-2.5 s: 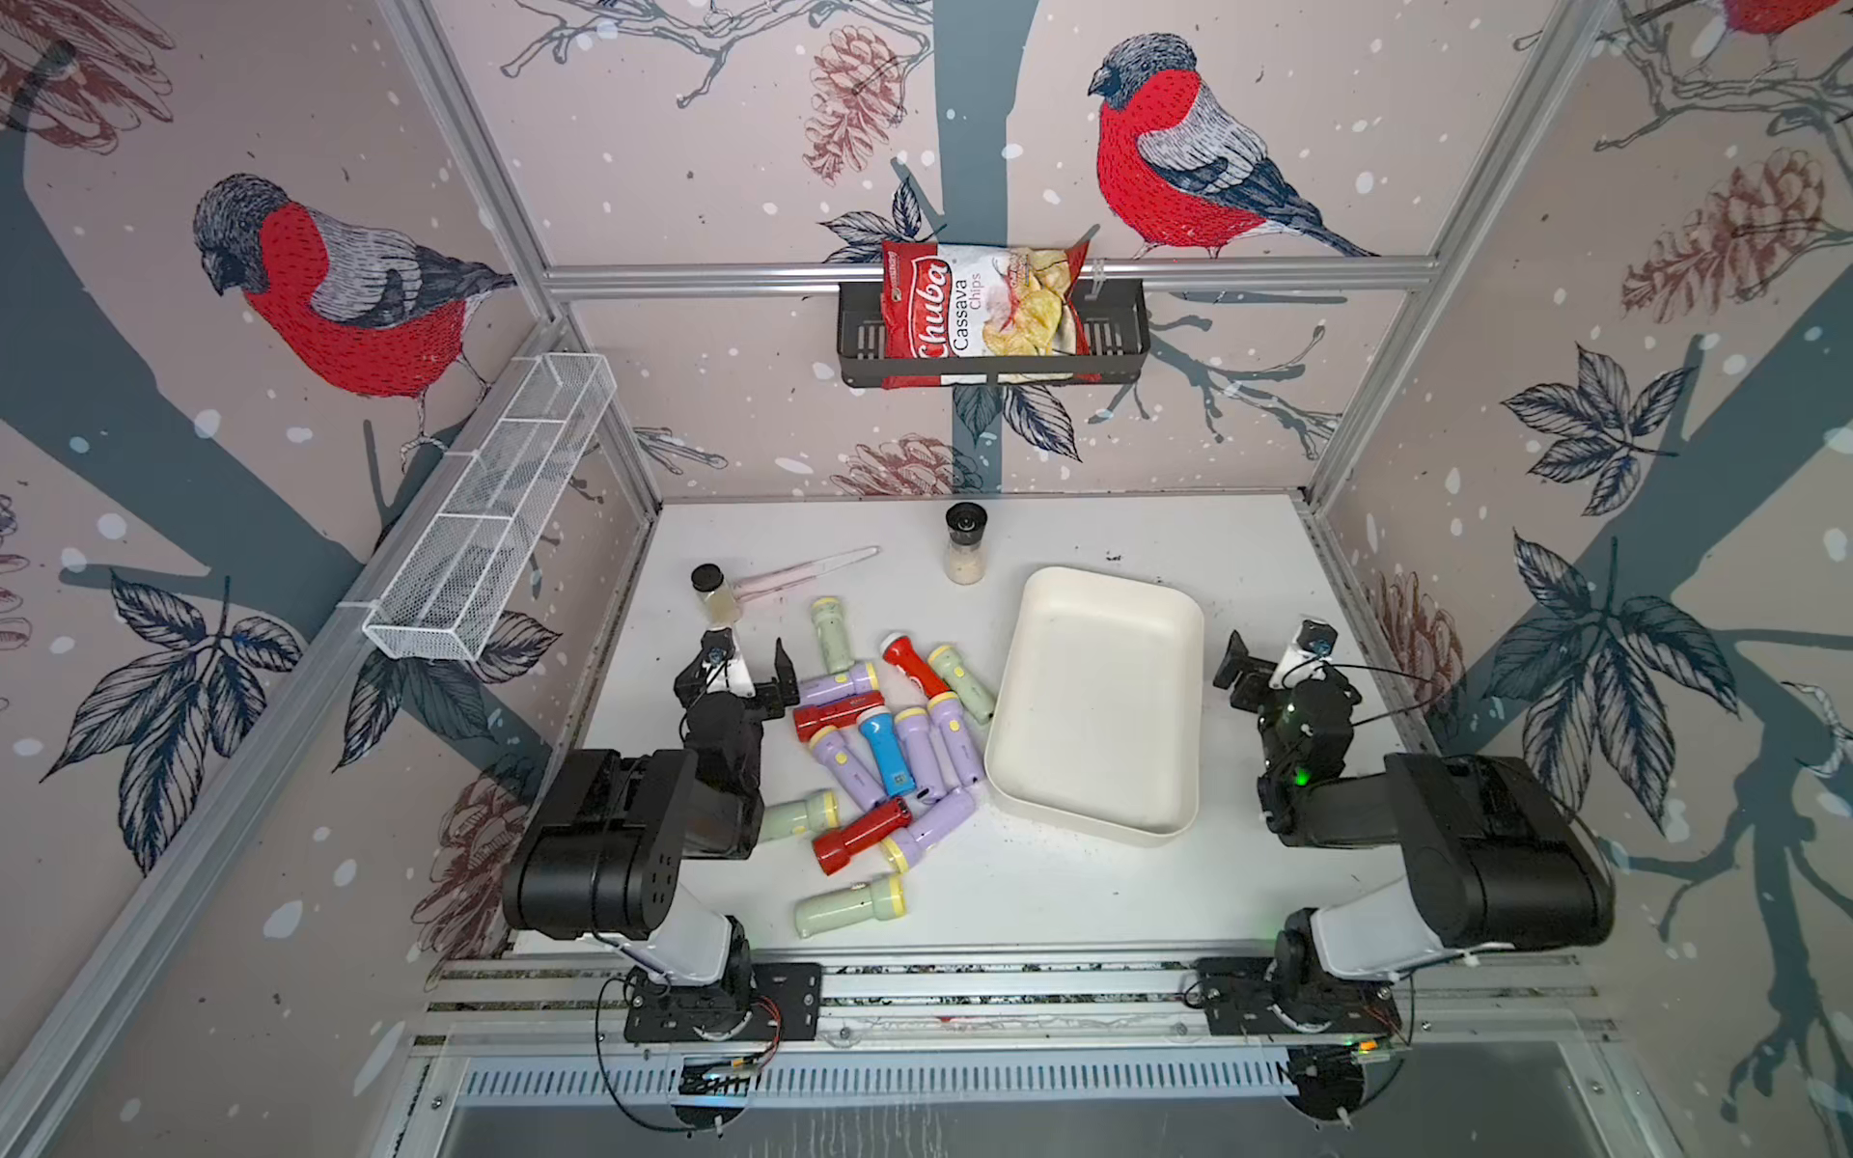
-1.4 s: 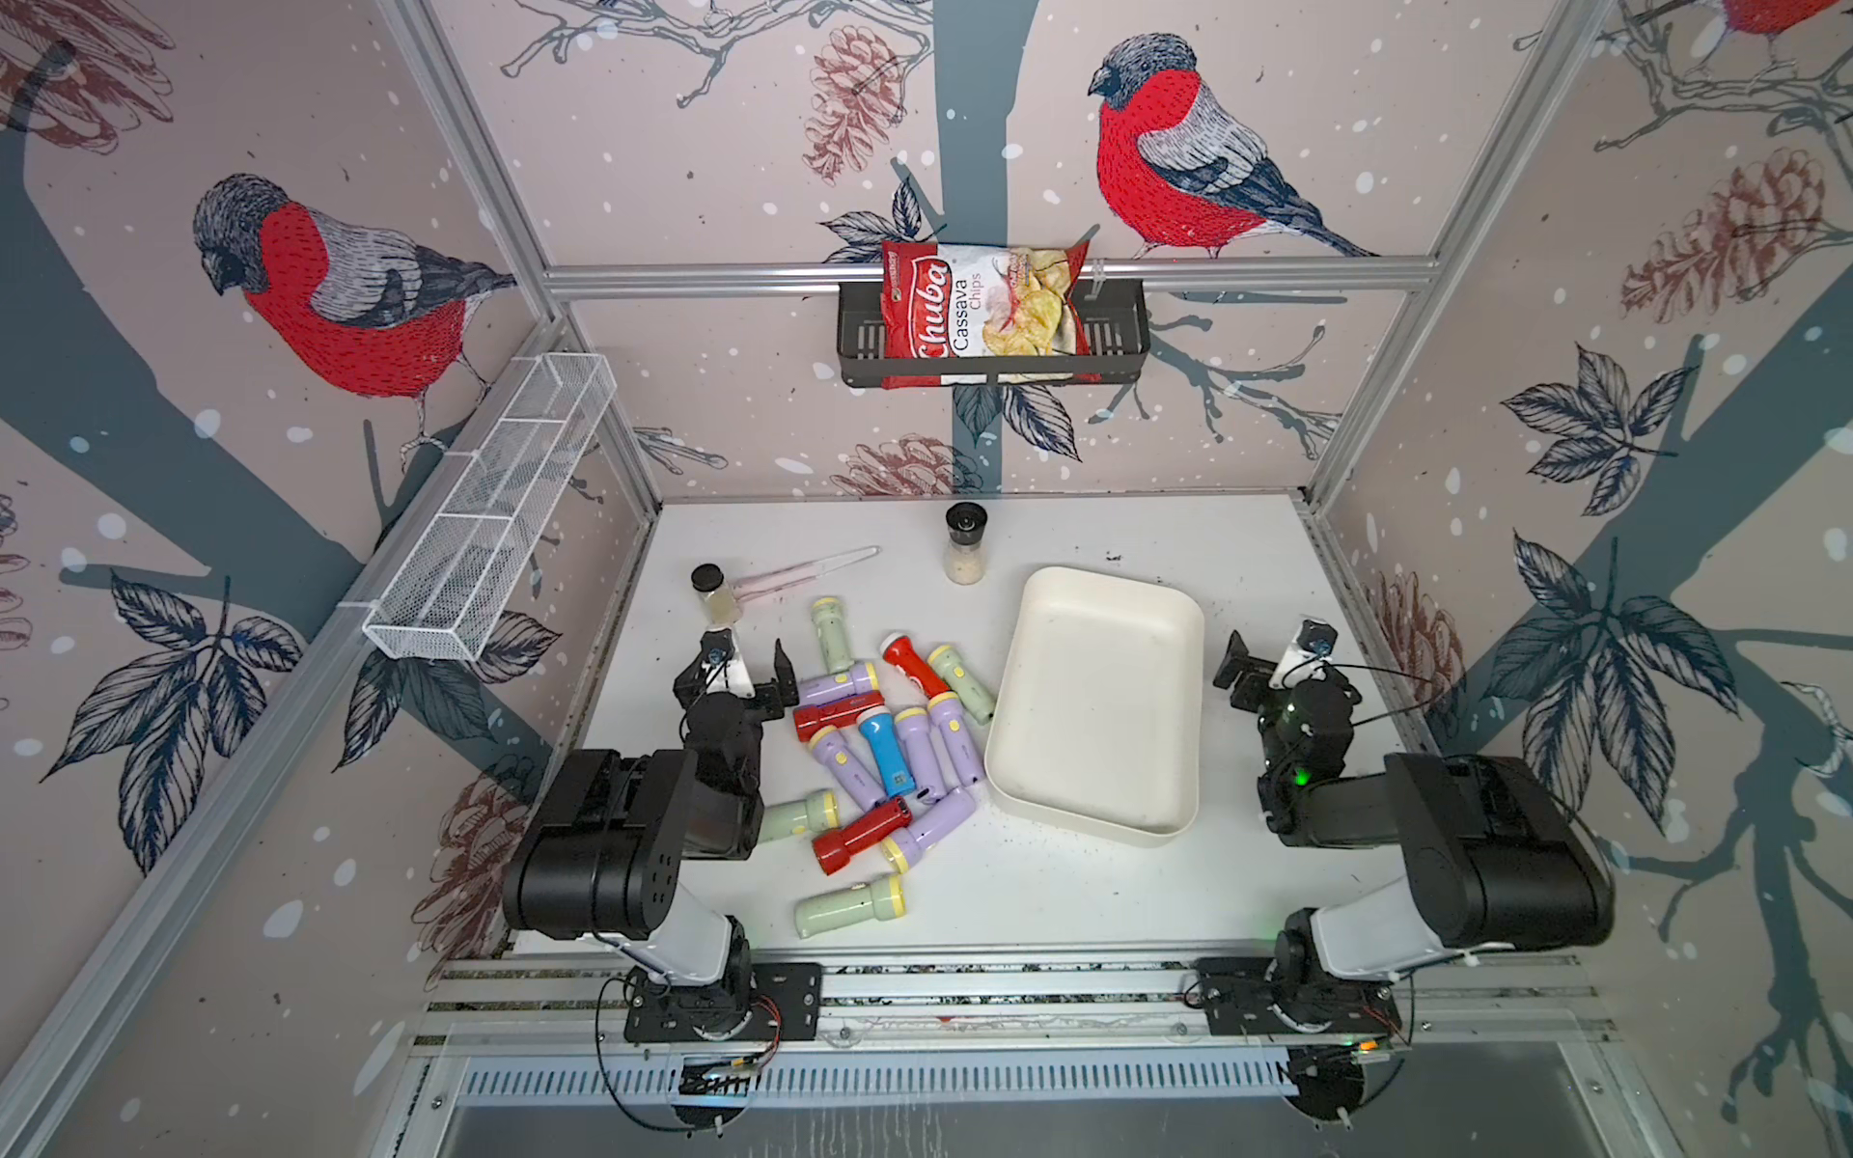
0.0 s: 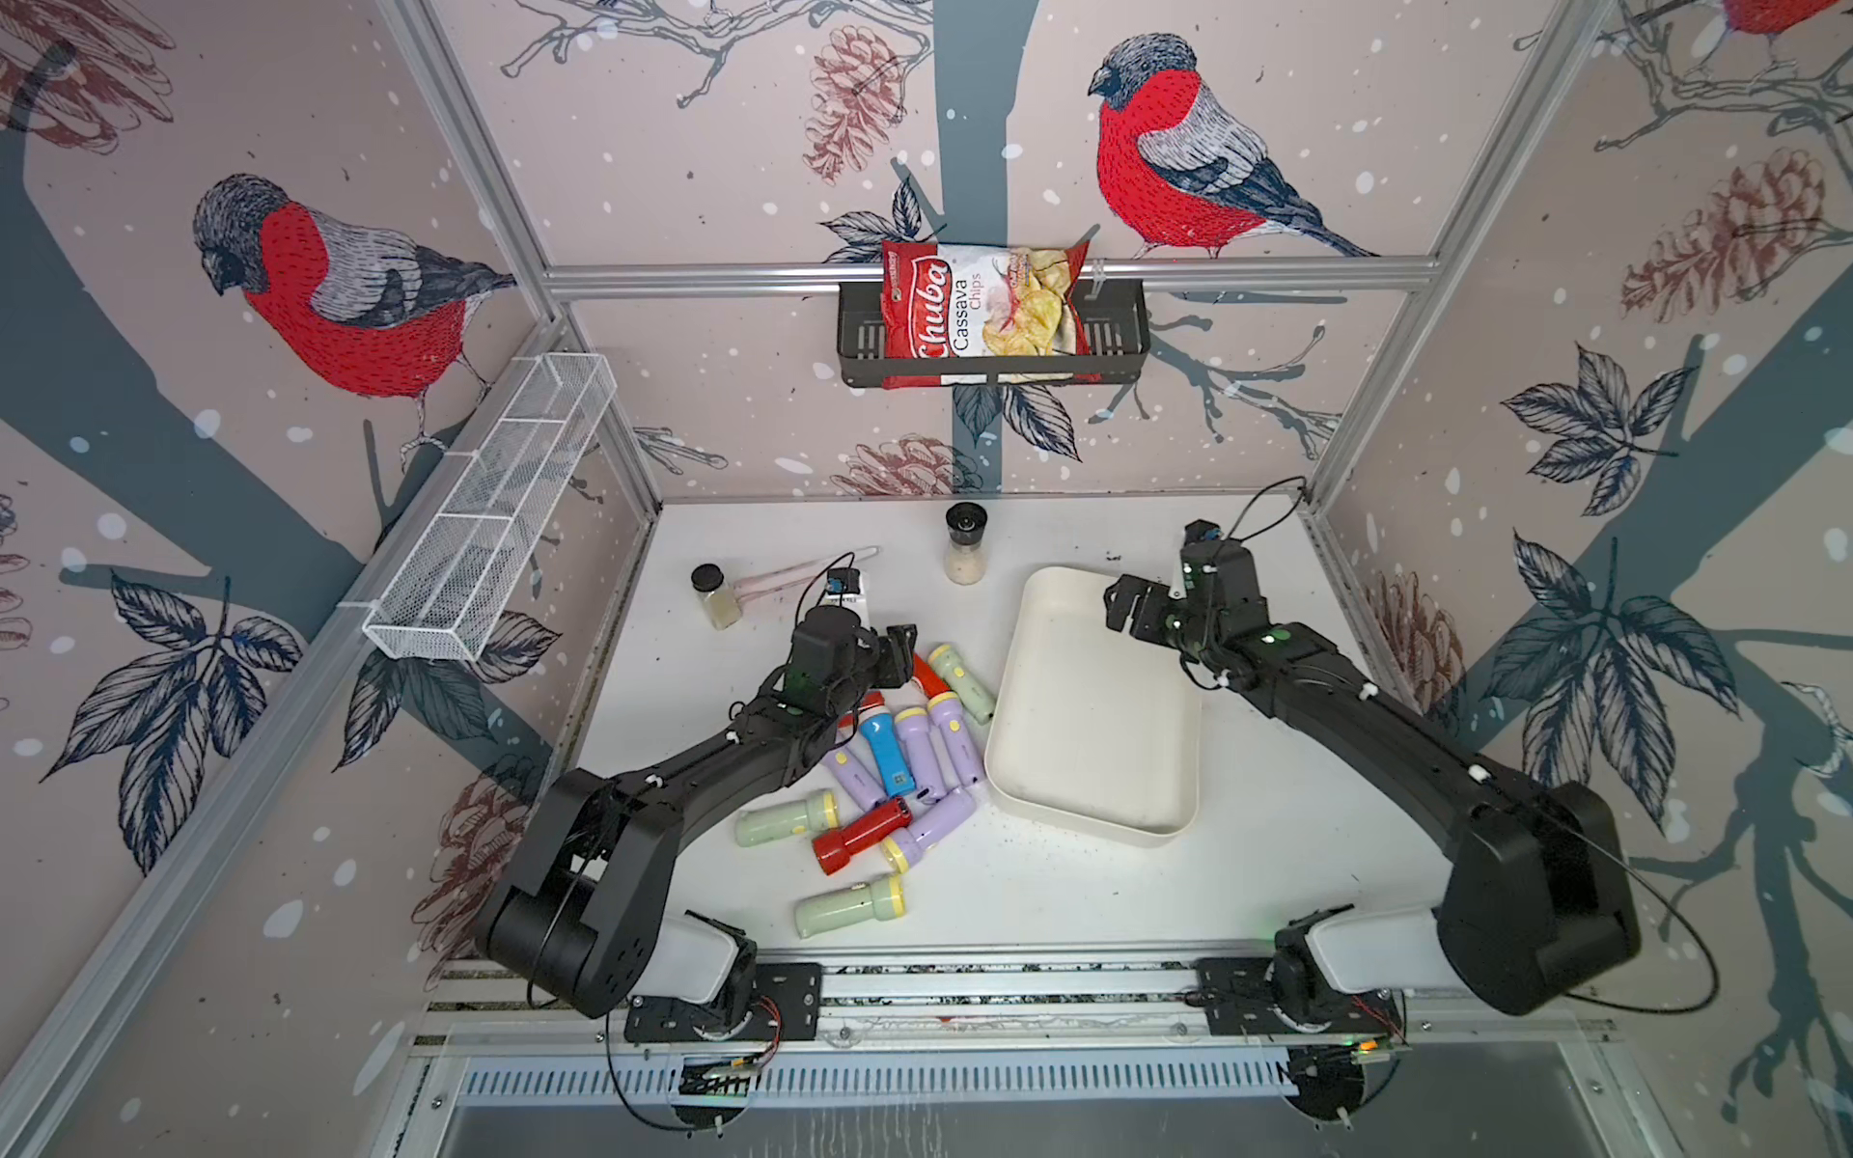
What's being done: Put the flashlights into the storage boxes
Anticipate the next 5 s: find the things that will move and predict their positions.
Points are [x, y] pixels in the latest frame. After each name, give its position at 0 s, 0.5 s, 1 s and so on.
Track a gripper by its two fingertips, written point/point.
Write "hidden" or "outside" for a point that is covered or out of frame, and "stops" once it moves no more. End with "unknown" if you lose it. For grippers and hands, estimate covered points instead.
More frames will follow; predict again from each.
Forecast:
cream storage tray: [1097, 701] [1097, 701] [1097, 701] [1123, 697] [1155, 692] stops
robot's left gripper: [875, 631]/[913, 629] [876, 633]/[914, 630] [870, 640]/[908, 637] [865, 641]/[904, 637] [858, 651]/[897, 647] [851, 649]/[891, 645] [839, 679]/[880, 670] [813, 721]/[851, 706] [810, 733]/[848, 717] [811, 732]/[849, 717] [813, 714]/[850, 699]
robot's right gripper: [1108, 594]/[1172, 611] [1012, 627]/[1073, 638] [988, 678]/[1032, 678] [1009, 687]/[1033, 682] [1037, 689]/[1051, 684] [1033, 680]/[1059, 670] [973, 651]/[1005, 637] [939, 682]/[969, 666] [953, 682]/[982, 668] stops

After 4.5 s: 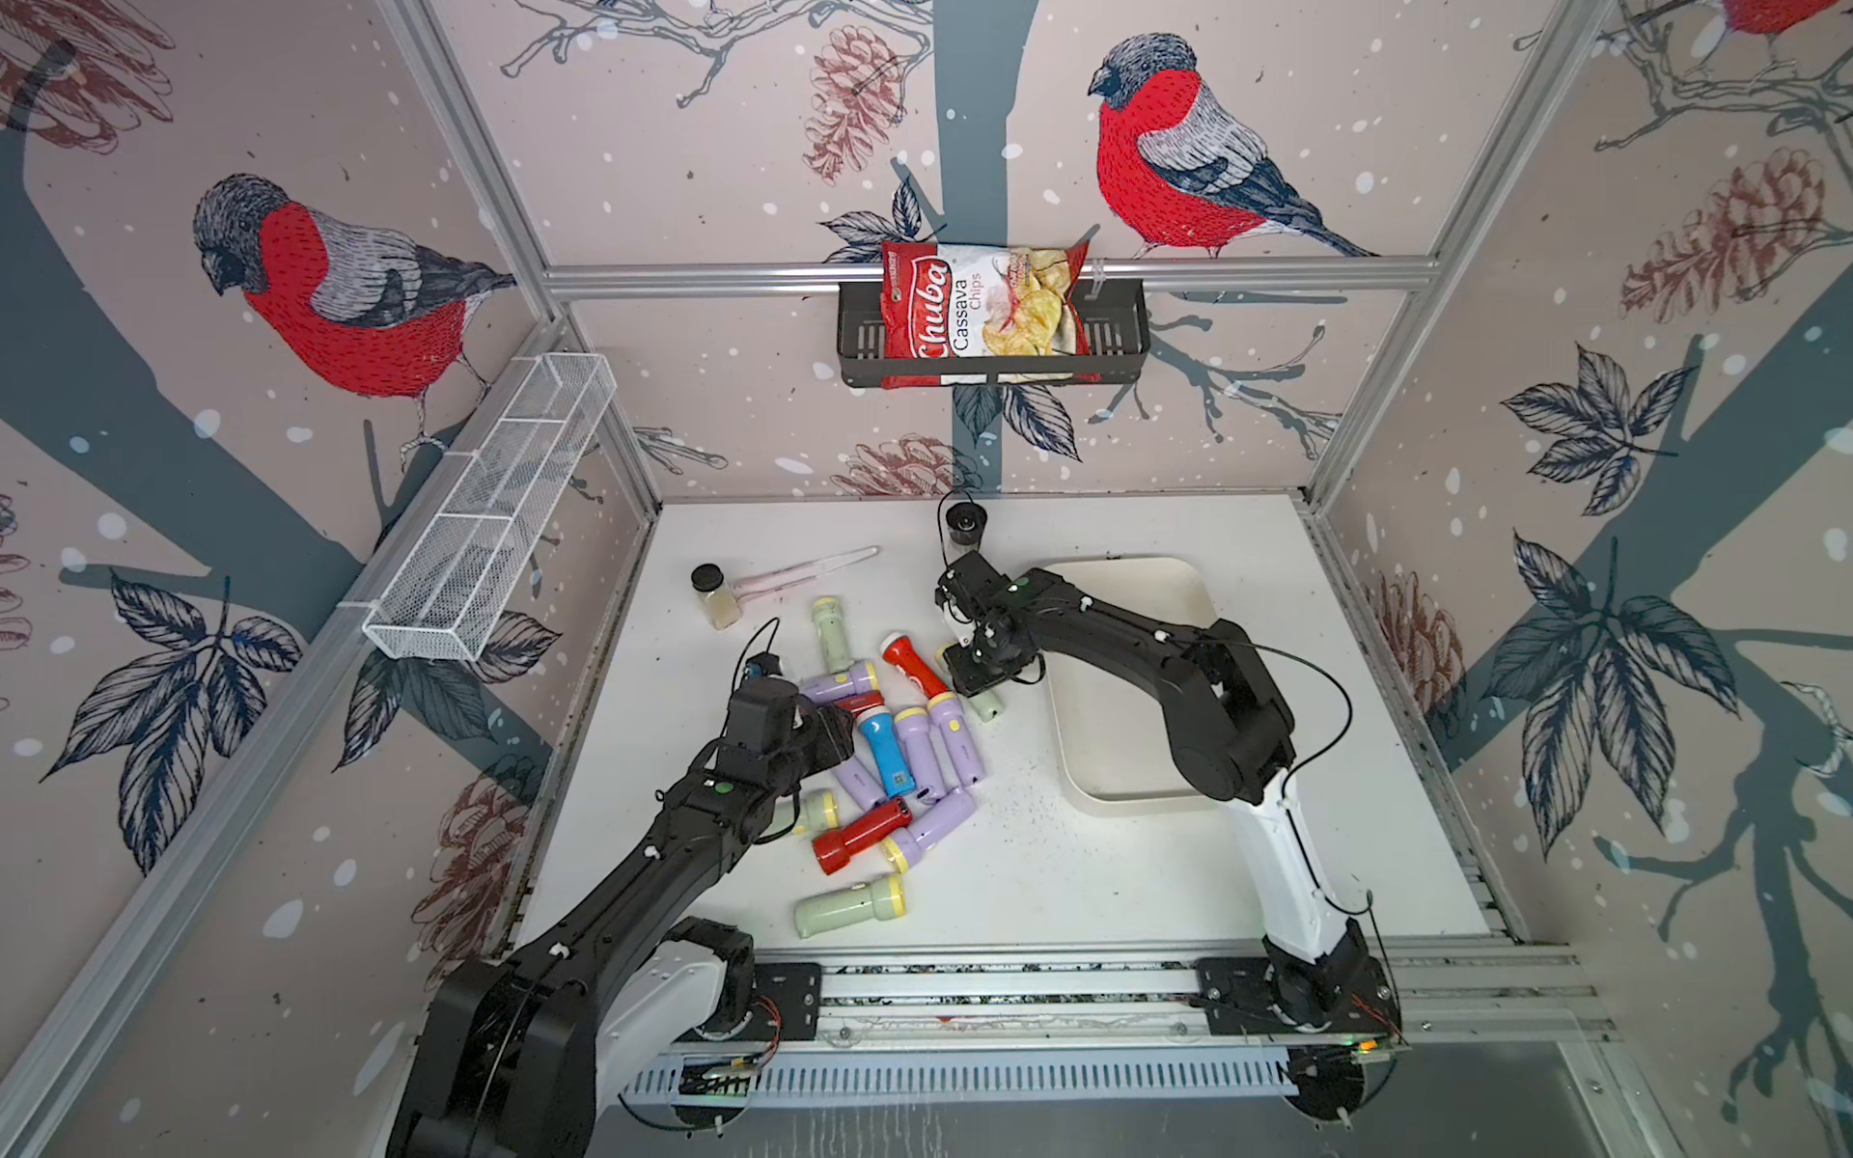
green flashlight: [967, 677] [974, 663] [980, 648] [1019, 633] [1106, 615] [1080, 643] [1059, 634] [1055, 634] [1054, 634] hidden hidden
robot's left gripper: [811, 732]/[849, 717] [813, 714]/[850, 699] [832, 684]/[868, 672] [874, 646]/[909, 639] [914, 660]/[948, 656] [925, 646]/[960, 644] [924, 637]/[960, 634] [916, 633]/[952, 630] [884, 671]/[920, 664] [845, 698]/[882, 686] [824, 714]/[860, 700]
robot's right gripper: [956, 688]/[978, 678] [963, 679]/[983, 670] [971, 660]/[993, 654] [981, 629]/[1001, 629] [1097, 609]/[1117, 614] [1065, 643]/[1083, 648] [1044, 632]/[1067, 640] [1054, 611]/[1079, 618] [1004, 640]/[1036, 638] [958, 692]/[994, 684] [949, 723]/[987, 713]

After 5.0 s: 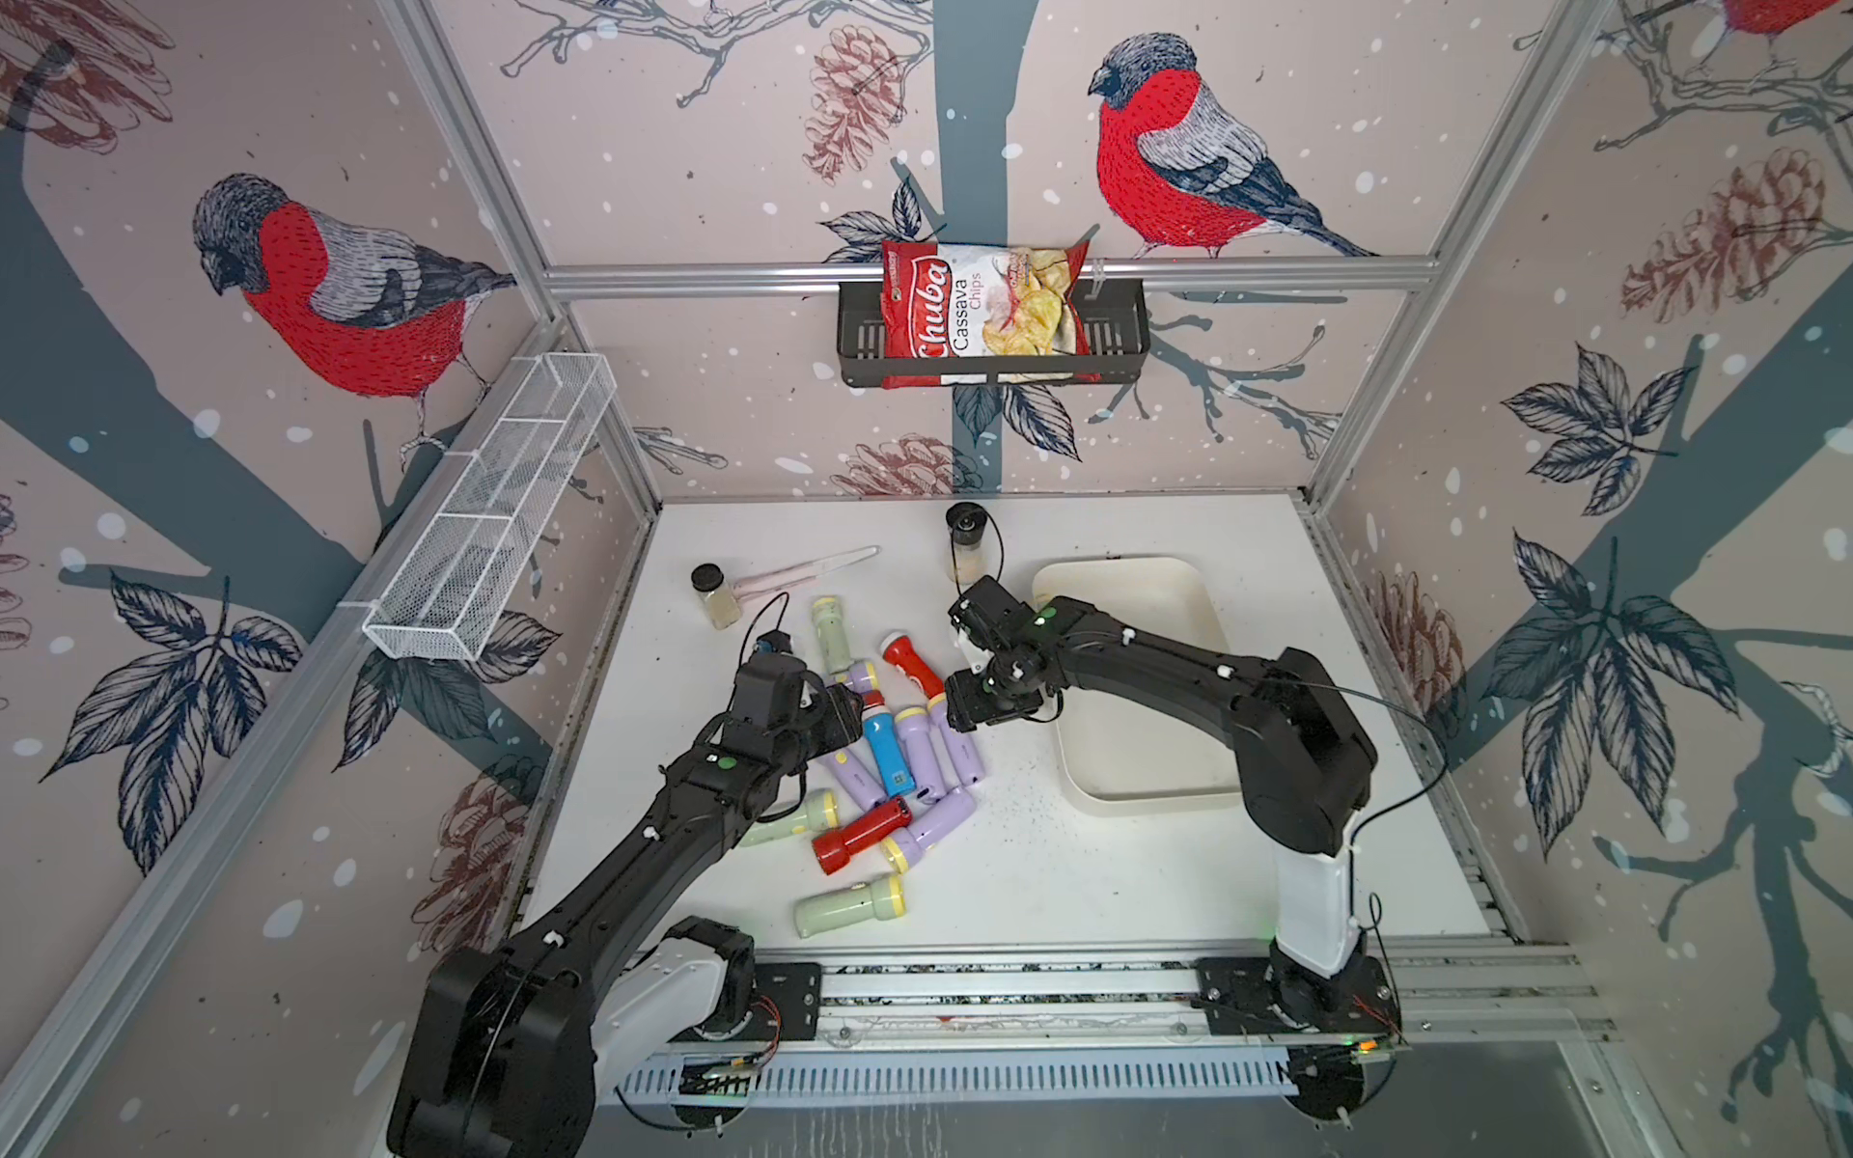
purple flashlight: [958, 738] [958, 738] [967, 728] [1004, 693] [1070, 651] [1117, 649] [1103, 644] [1087, 628] [1083, 628] [1083, 628] hidden
robot's left gripper: [824, 714]/[860, 700] [821, 716]/[857, 701] [820, 715]/[856, 700] [851, 702]/[884, 690] [935, 673]/[968, 667] [965, 662]/[998, 656] [969, 654]/[1002, 649] [965, 649]/[999, 644] [964, 646]/[997, 641] [947, 647]/[981, 643] [873, 692]/[903, 683]
robot's right gripper: [949, 723]/[987, 713] [945, 745]/[980, 733] [951, 747]/[975, 738] [982, 701]/[1006, 695] [1081, 647]/[1103, 649] [1116, 652]/[1136, 657] [1091, 650]/[1110, 655] [1074, 630]/[1092, 635] [1071, 623]/[1095, 631] [1073, 607]/[1102, 610] [968, 652]/[1002, 644]

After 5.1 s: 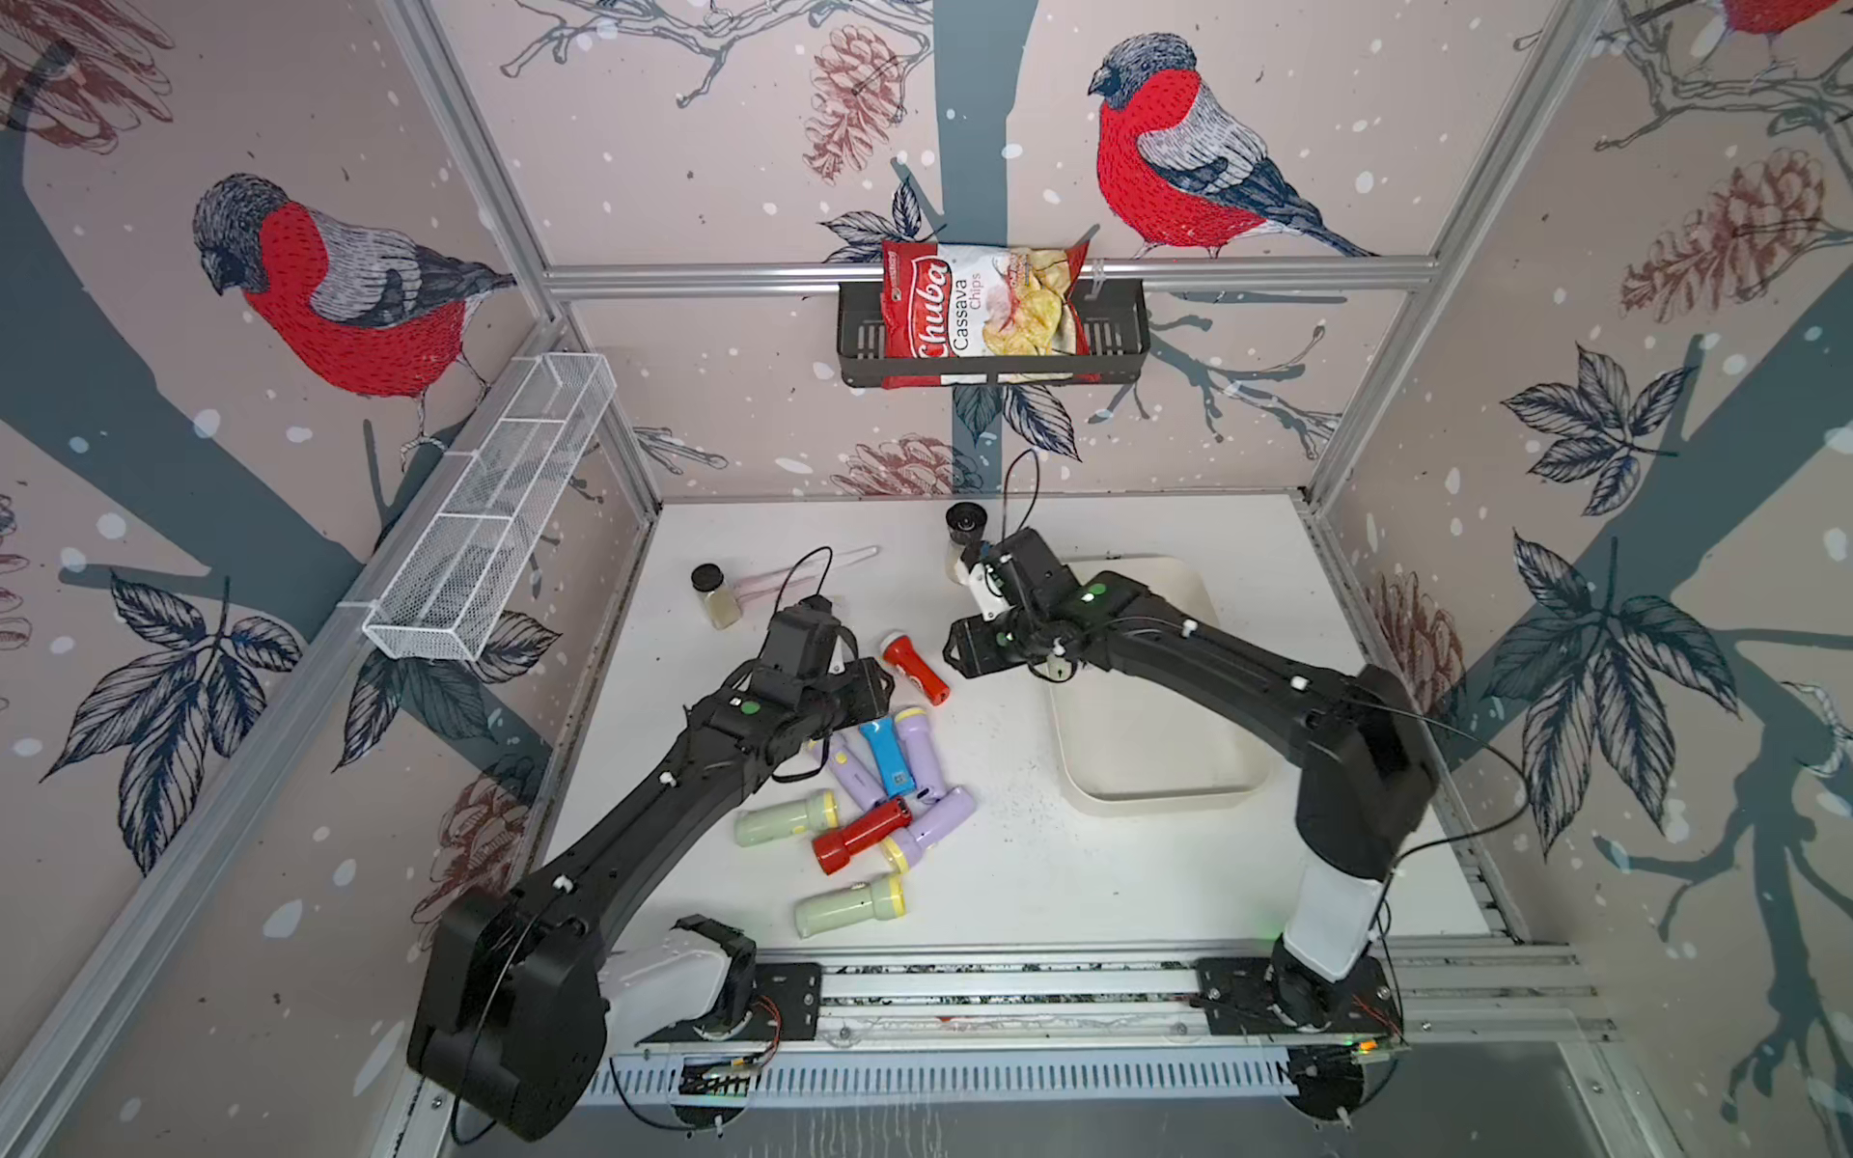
robot's left gripper: [859, 691]/[891, 681] [816, 680]/[845, 667] [814, 688]/[843, 675] [816, 689]/[844, 677] [847, 686]/[871, 677] [938, 656]/[962, 652] [1010, 642]/[1034, 640] [1022, 634]/[1045, 632] [972, 656]/[1000, 650] [918, 692]/[951, 681] [924, 684]/[957, 672]
robot's right gripper: [946, 655]/[981, 646] [909, 658]/[942, 642] [909, 682]/[938, 665] [920, 679]/[936, 669] [964, 656]/[979, 651] [1079, 623]/[1093, 625] [1153, 641]/[1167, 646] [1124, 639]/[1141, 645] [1067, 635]/[1094, 635] stops

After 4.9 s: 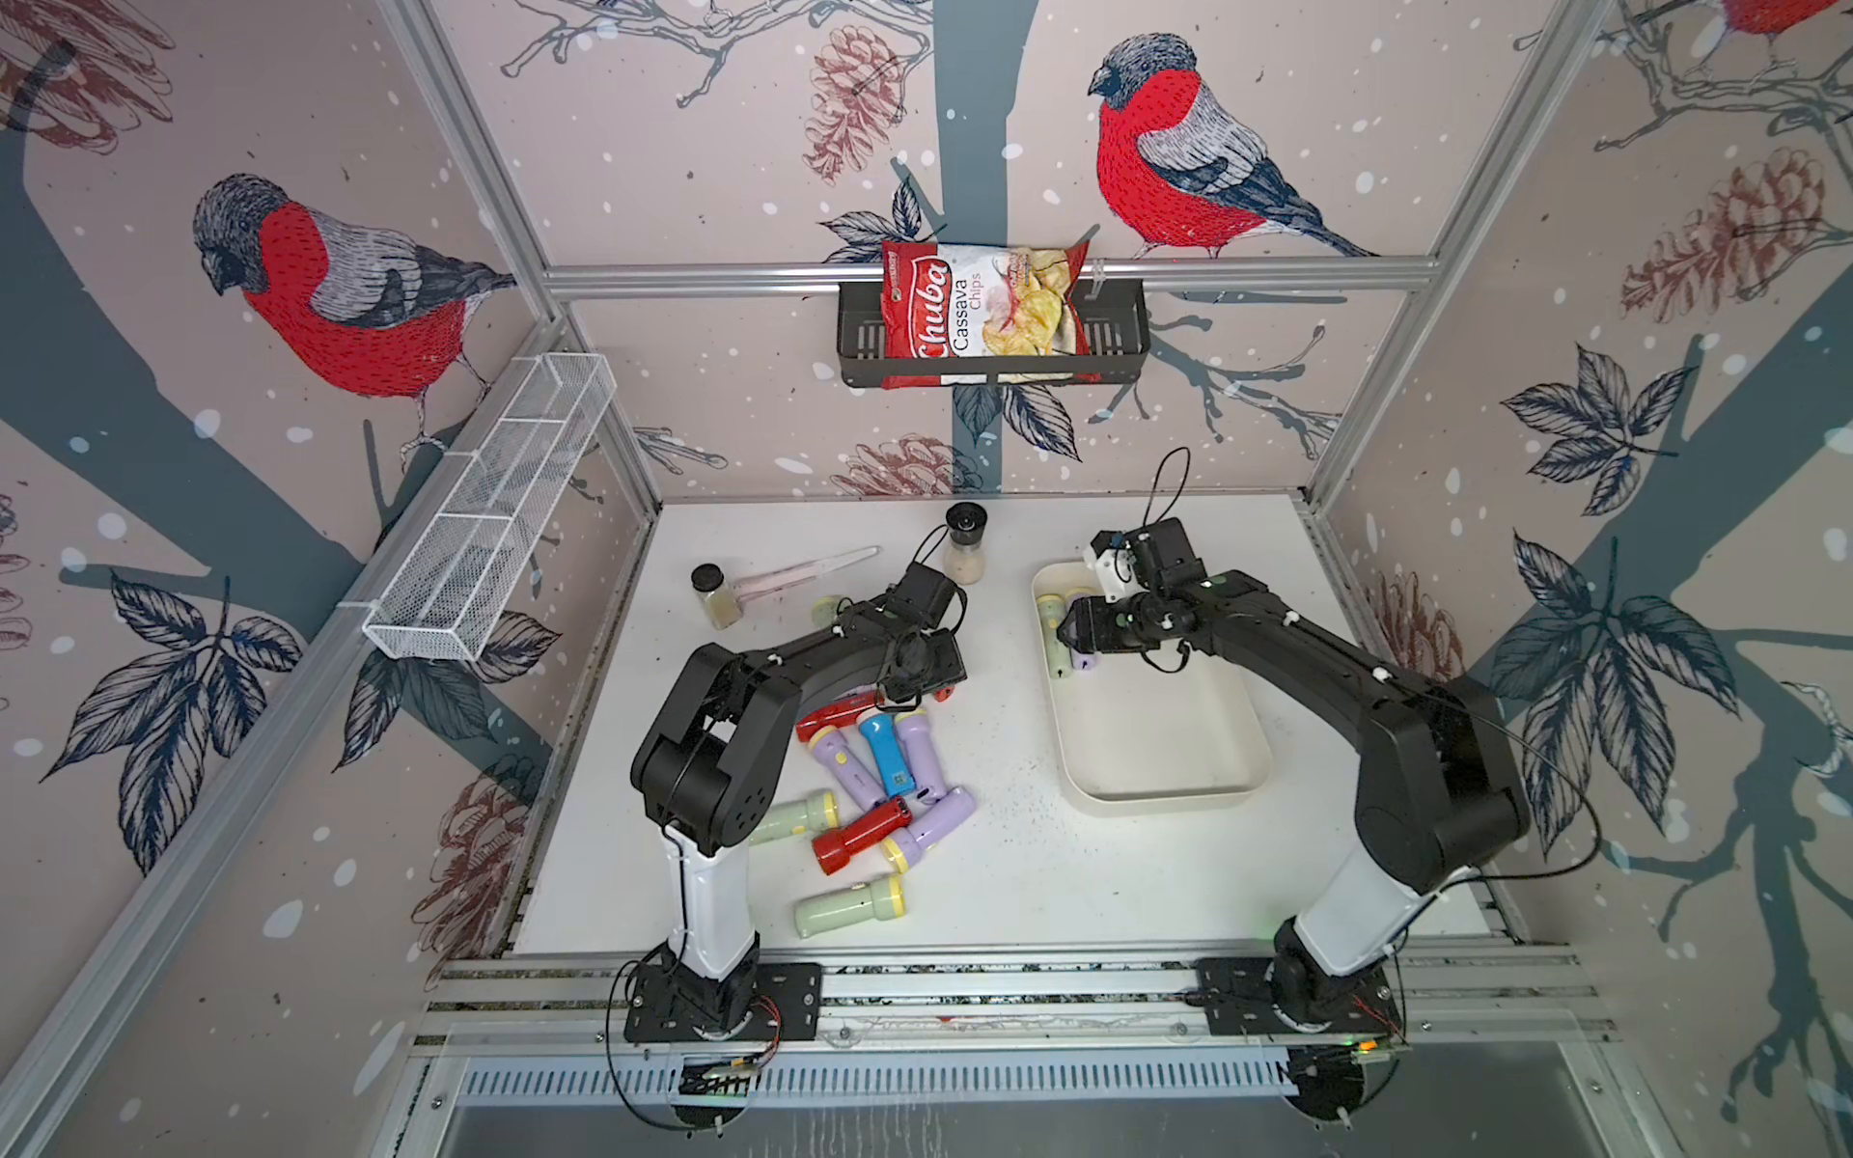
red flashlight with white rim: [918, 666] [918, 666] [967, 653] [1016, 640] [1019, 637] [1019, 634] [1019, 636] [1028, 637] [1112, 637] [1140, 648] [1128, 639]
robot's left gripper: [921, 684]/[956, 671] [932, 683]/[945, 678] [975, 664]/[993, 662] [1008, 667]/[1025, 672] [1013, 665]/[1030, 672] [1012, 662]/[1029, 668] [1011, 663]/[1028, 670] [1011, 662]/[1032, 670] [974, 647]/[1033, 658] [969, 653]/[1030, 655] [960, 650]/[1020, 647]
robot's right gripper: [1058, 634]/[1090, 633] [1063, 631]/[1095, 629] [1070, 615]/[1101, 614] [1055, 621]/[1082, 617] [1032, 630]/[1056, 627] [1003, 638]/[1027, 635] [1000, 635]/[1023, 634] [1005, 631]/[1023, 630] [1095, 629]/[1115, 633] [1123, 643]/[1144, 647] [1108, 630]/[1130, 634]

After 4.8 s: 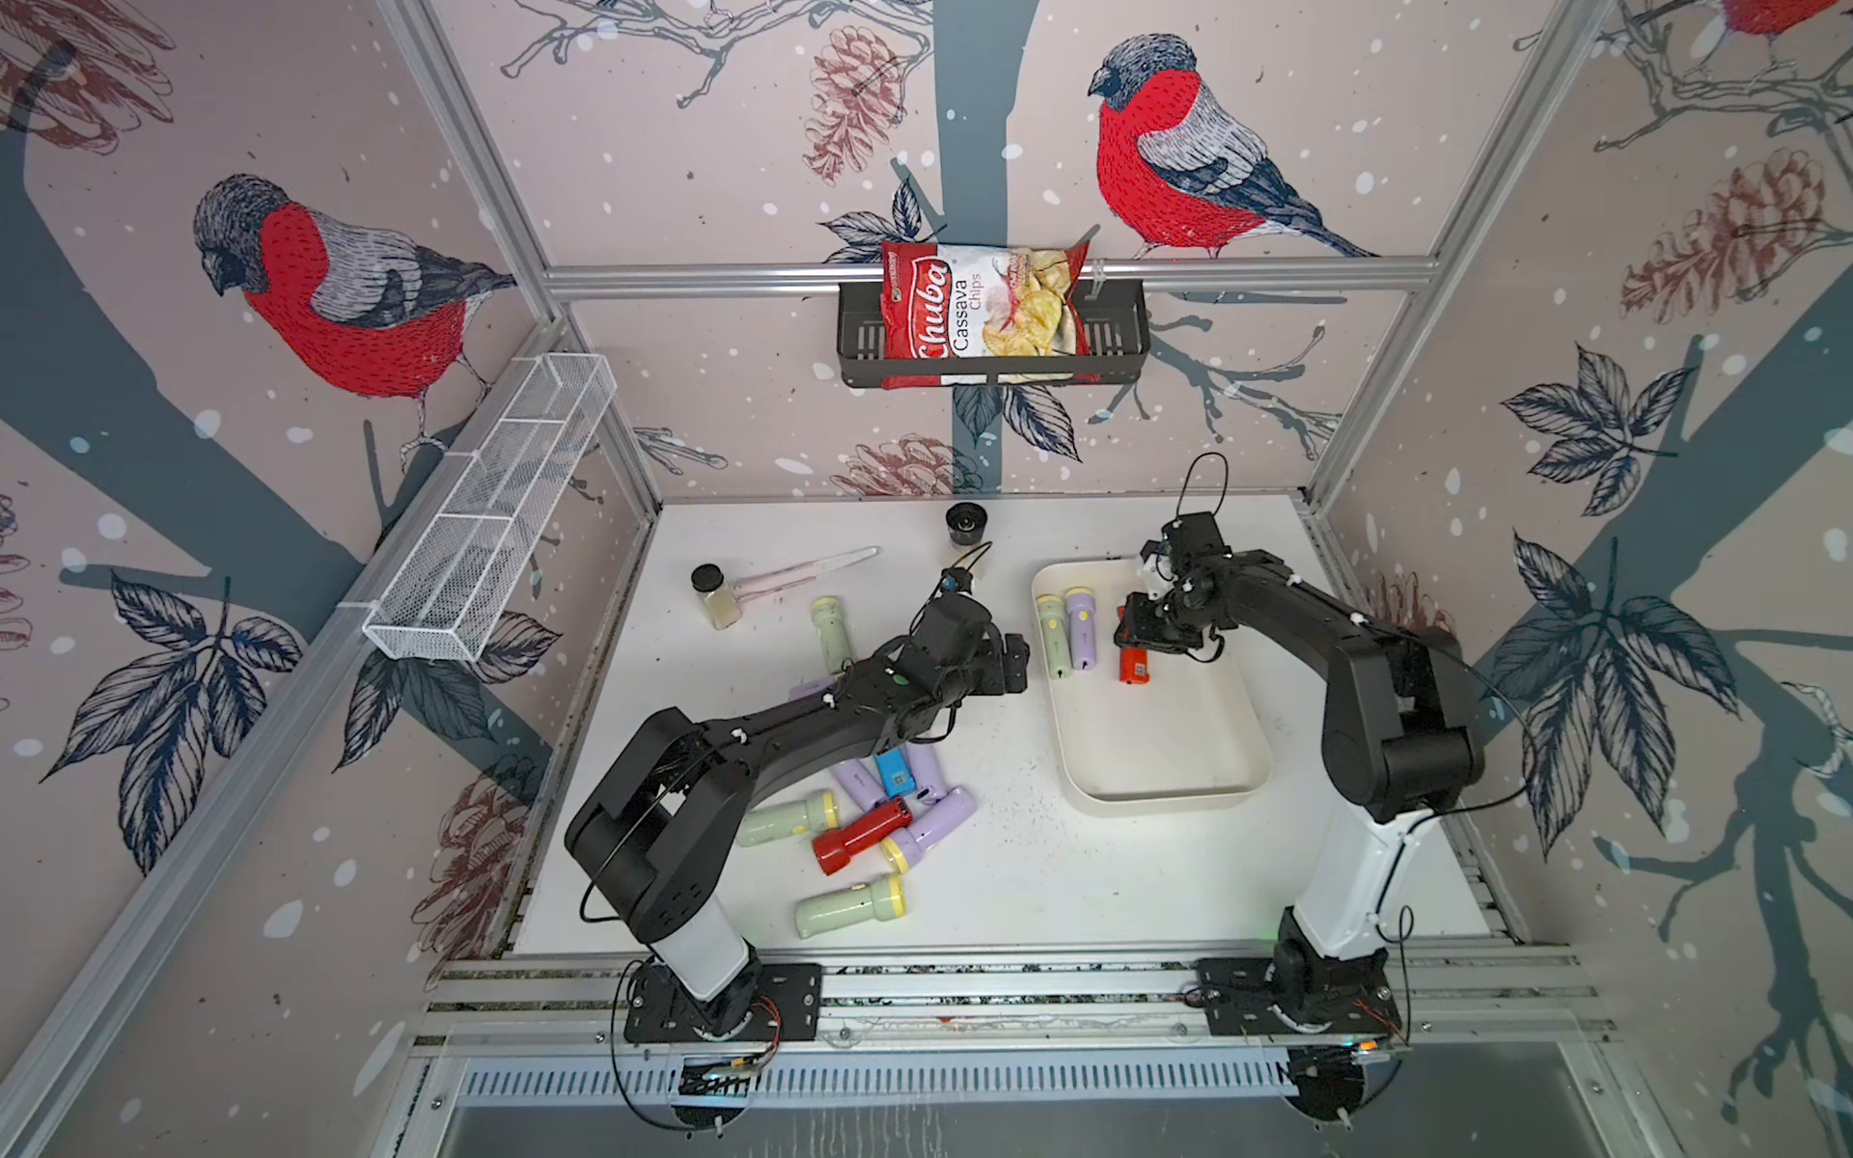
purple flashlight: [921, 753] [921, 753] [921, 753] [921, 753] [921, 753] [921, 753] [926, 753] [961, 724] [1112, 672] [1170, 645] [1149, 638]
robot's left gripper: [966, 650]/[1026, 649] [958, 650]/[1016, 646] [956, 648]/[1012, 643] [904, 680]/[959, 666] [844, 725]/[897, 700] [809, 739]/[858, 708] [816, 738]/[864, 708] [848, 715]/[893, 692] [942, 666]/[988, 656] [980, 651]/[1025, 643] [981, 647]/[1025, 638]
robot's right gripper: [1116, 639]/[1136, 642] [1096, 624]/[1127, 629] [1100, 608]/[1133, 614] [1014, 654]/[1048, 649] [920, 728]/[955, 716] [898, 760]/[933, 749] [906, 753]/[936, 744] [938, 714]/[963, 710] [1101, 634]/[1125, 640] [1153, 637]/[1174, 645] [1136, 625]/[1160, 637]

